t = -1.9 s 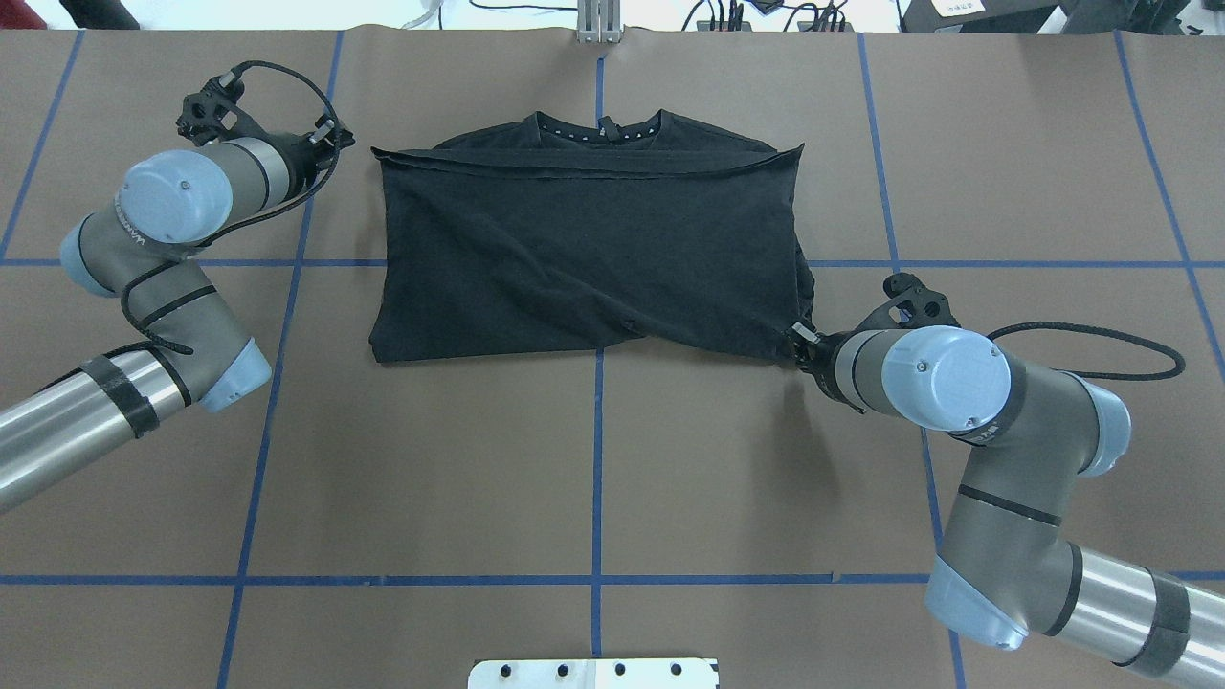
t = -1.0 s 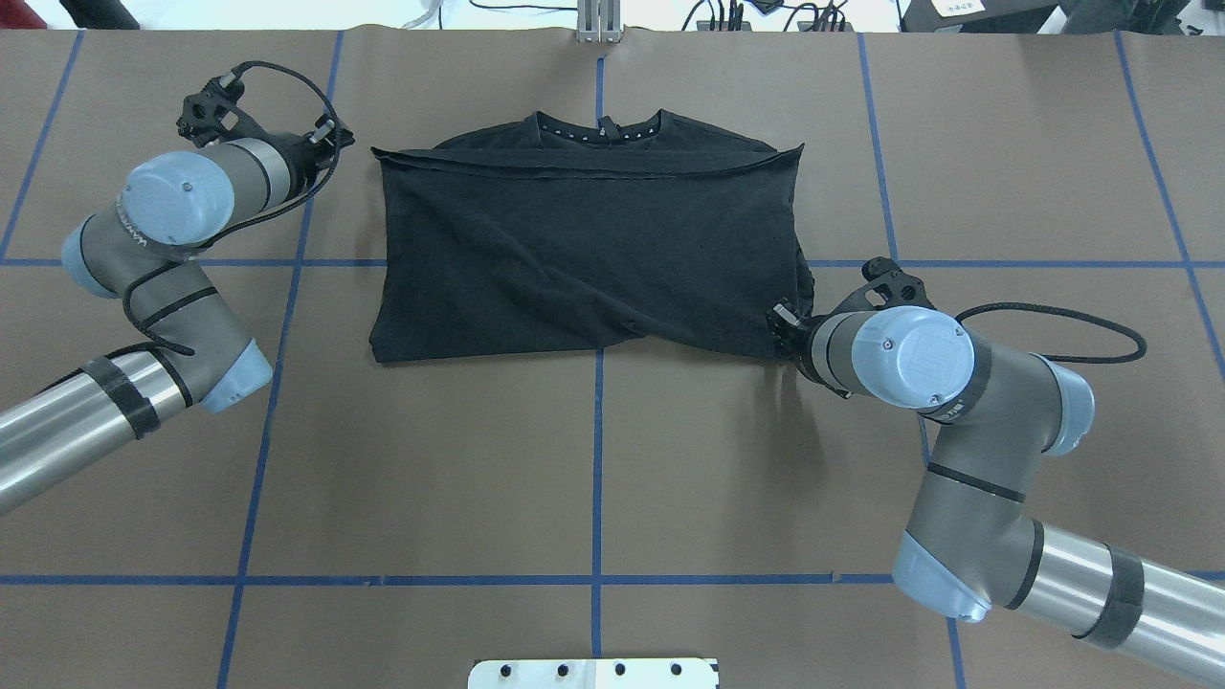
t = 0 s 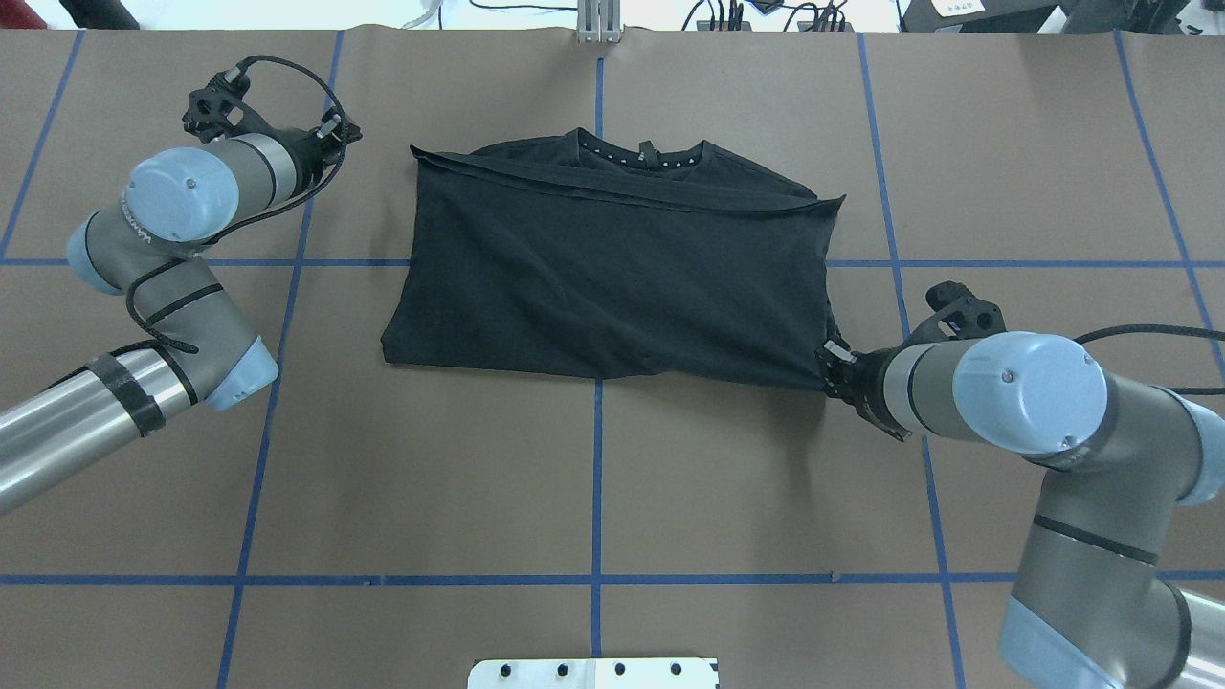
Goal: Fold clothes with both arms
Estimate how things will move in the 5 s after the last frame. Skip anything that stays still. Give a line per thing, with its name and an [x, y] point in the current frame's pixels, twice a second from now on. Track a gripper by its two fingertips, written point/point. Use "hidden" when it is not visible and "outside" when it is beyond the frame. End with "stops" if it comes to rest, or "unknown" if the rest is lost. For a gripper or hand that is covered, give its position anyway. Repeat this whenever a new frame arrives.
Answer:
black T-shirt: [616, 264] [662, 348] [704, 427] [704, 427] [704, 427] [704, 427] [704, 427] [704, 427] [704, 427] [704, 427] [662, 397]
robot's left gripper: [337, 154]/[357, 133] [368, 138]/[388, 116] [412, 163]/[433, 137] [407, 270]/[434, 245] [415, 358]/[444, 334] [422, 381]/[451, 358] [424, 386]/[452, 365] [429, 394]/[454, 374] [435, 390]/[445, 382] [441, 376]/[441, 376] [412, 283]/[412, 283]
robot's right gripper: [832, 394]/[832, 394] [845, 597]/[845, 597] outside [785, 522]/[860, 583] [767, 365]/[830, 434] [765, 344]/[826, 412] [759, 341]/[819, 409] [759, 337]/[819, 406] [759, 335]/[819, 404] [757, 331]/[817, 400] [757, 324]/[817, 394]

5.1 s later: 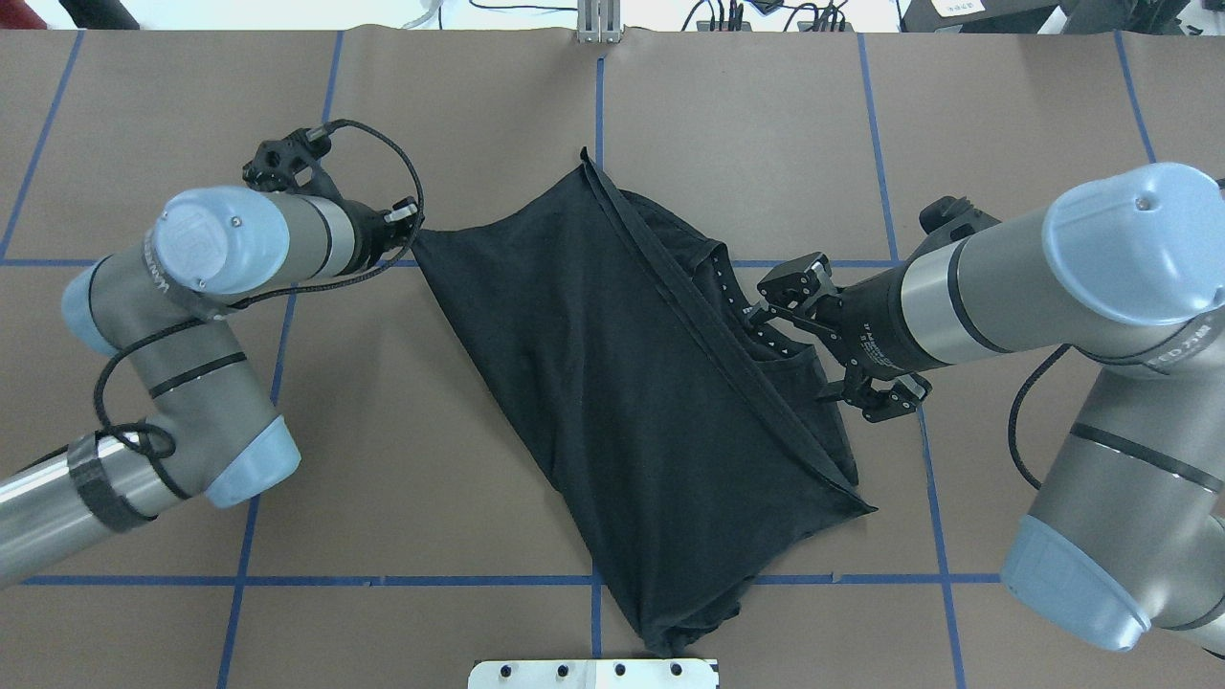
black T-shirt: [647, 387] [611, 340] [601, 323] [601, 323] [601, 323] [601, 323] [601, 323] [601, 323] [601, 323] [601, 323] [614, 340]
robot's left gripper: [408, 234]/[408, 234] [457, 117]/[457, 117] [478, 92]/[487, 87] [442, 110]/[478, 92] [388, 140]/[424, 122] [366, 152]/[403, 134] [362, 157]/[398, 139] stops
robot's right gripper: [759, 320]/[818, 390] [766, 305]/[825, 377] [763, 291]/[820, 363] [732, 303]/[794, 366] [709, 416]/[785, 423] [712, 474]/[751, 454] [709, 490]/[729, 473] [706, 491]/[726, 473] [713, 483]/[715, 482] [724, 468]/[724, 468] [766, 497]/[766, 497]

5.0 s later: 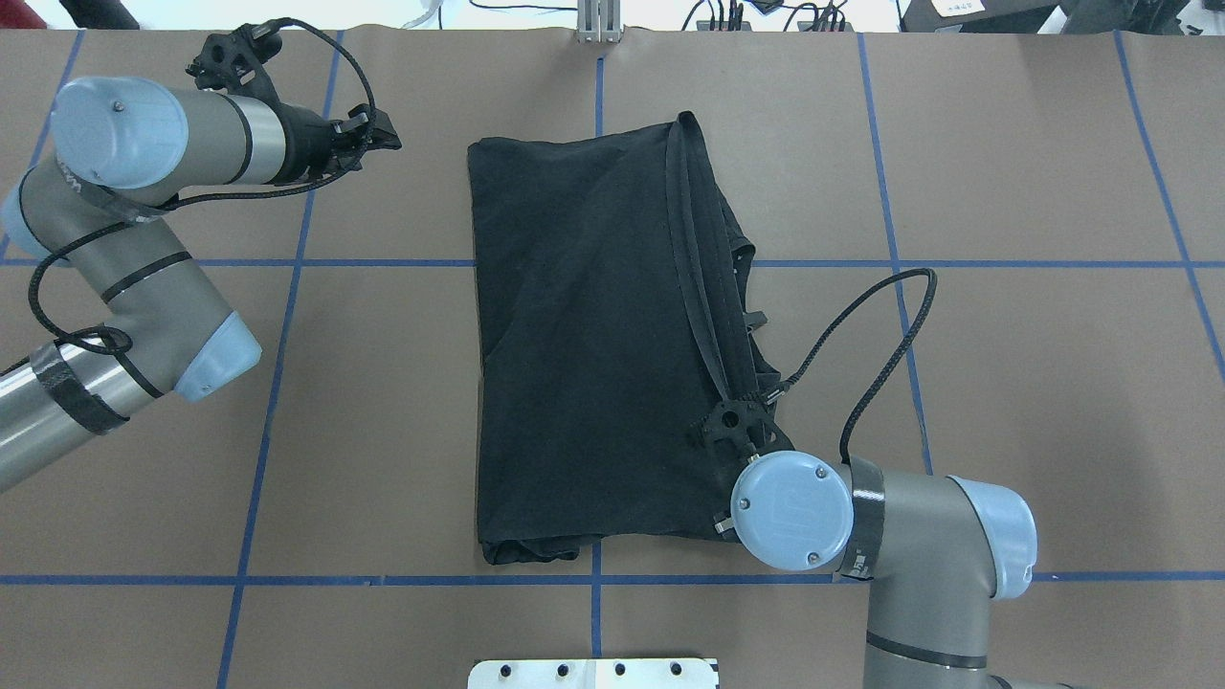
black T-shirt: [614, 341] [616, 348] [616, 348] [616, 348] [616, 348] [616, 348] [616, 348] [616, 348] [618, 351] [628, 364] [632, 371]
robot's left gripper: [360, 161]/[397, 141] [359, 161]/[396, 142] [360, 161]/[396, 142] [360, 161]/[397, 141] [360, 162]/[397, 142] [361, 162]/[397, 142] [361, 162]/[397, 141] [363, 162]/[399, 140] [389, 203]/[420, 170] [407, 355]/[433, 316] [443, 494]/[470, 458]
robot's right gripper: [766, 498]/[766, 498] [755, 510]/[761, 507] [720, 498]/[774, 499] [715, 474]/[761, 503] [727, 468]/[769, 500] [728, 468]/[770, 500] [742, 478]/[751, 485] [740, 470]/[743, 472] [741, 469]/[743, 472] [757, 492]/[761, 494] [759, 500]/[762, 503]

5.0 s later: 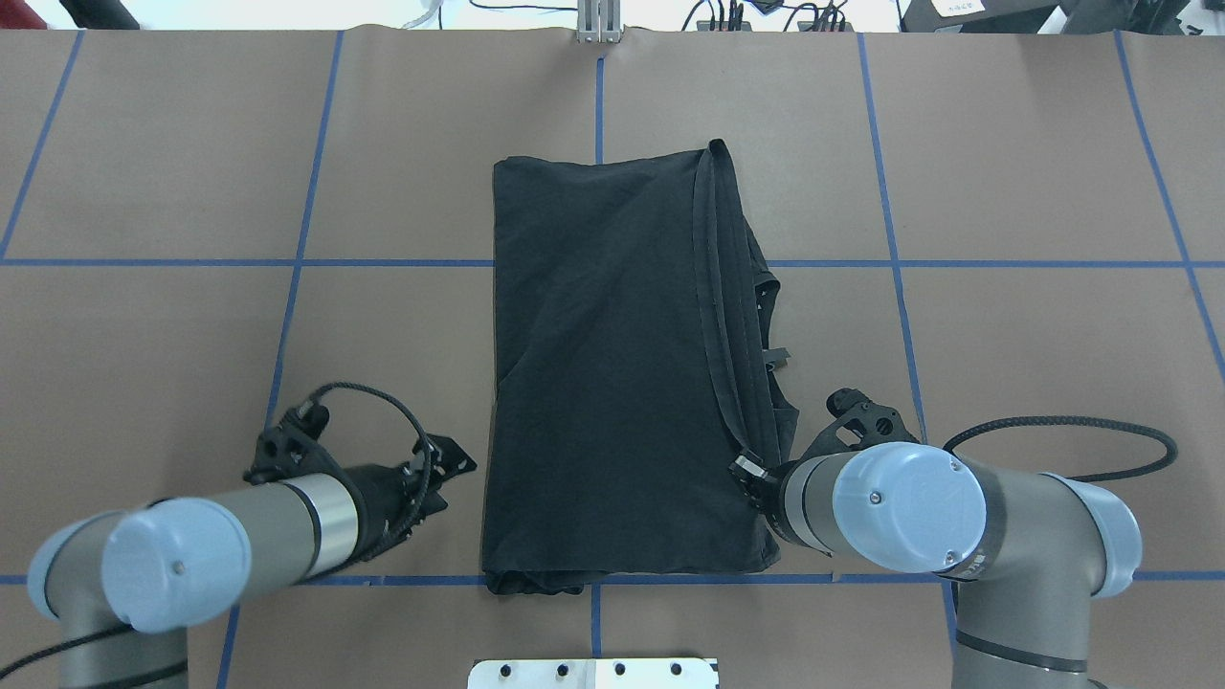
black T-shirt: [632, 371] [632, 371] [632, 371] [632, 371] [633, 380] [639, 414] [645, 425] [645, 404] [641, 374] [638, 343] [632, 320]
robot's left gripper: [443, 496]/[471, 460] [472, 564]/[499, 534] [478, 578]/[503, 551] [490, 573]/[504, 558] [494, 559]/[495, 558] [485, 567]/[486, 565] [475, 567]/[476, 565] [503, 412]/[504, 410] [507, 321]/[508, 319] [502, 244]/[503, 243] [444, 159]/[465, 136]
robot's right gripper: [759, 500]/[762, 503] [758, 501]/[762, 503] [758, 501]/[761, 503] [757, 501]/[760, 503] [754, 500]/[758, 503] [772, 530]/[775, 534] [798, 527]/[802, 531] [757, 382]/[760, 385] [739, 305]/[741, 309] [733, 251]/[736, 256] [728, 142]/[762, 180]

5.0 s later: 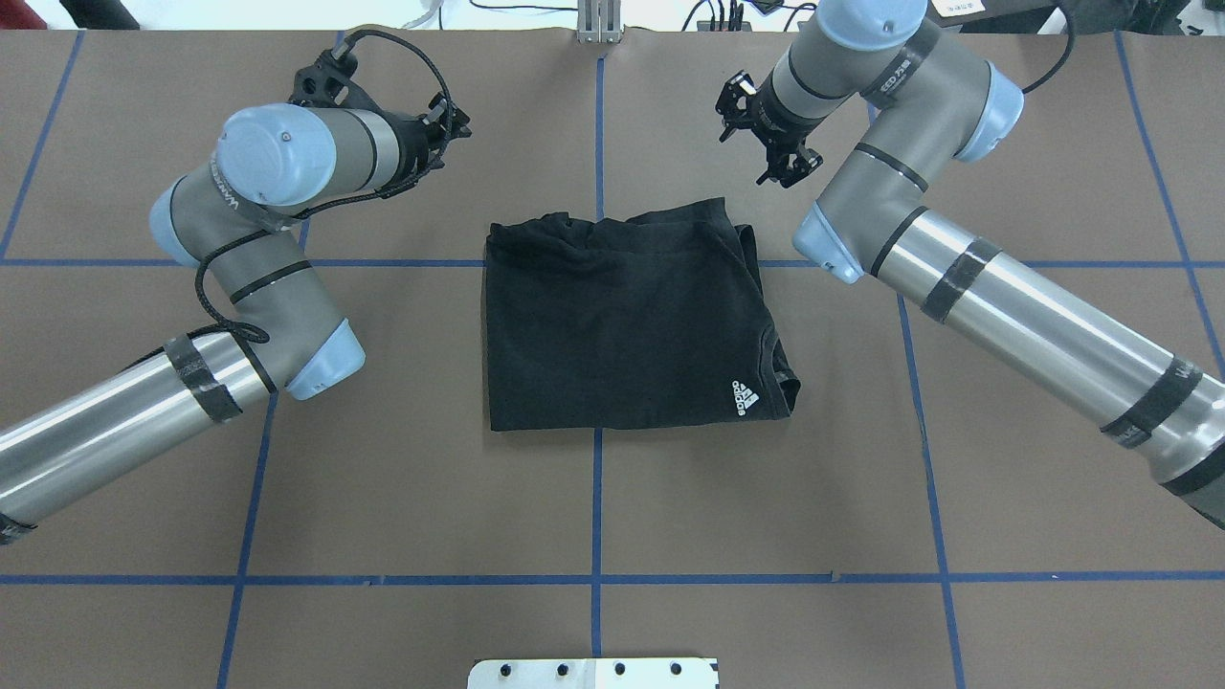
robot's left gripper: [443, 158]/[464, 134] [419, 163]/[464, 116] [346, 188]/[406, 168] [149, 189]/[215, 209] outside outside outside stops
robot's right gripper: [729, 141]/[763, 180] [749, 131]/[795, 181] [859, 158]/[920, 188] [1054, 177]/[1124, 184] outside outside outside outside outside stops

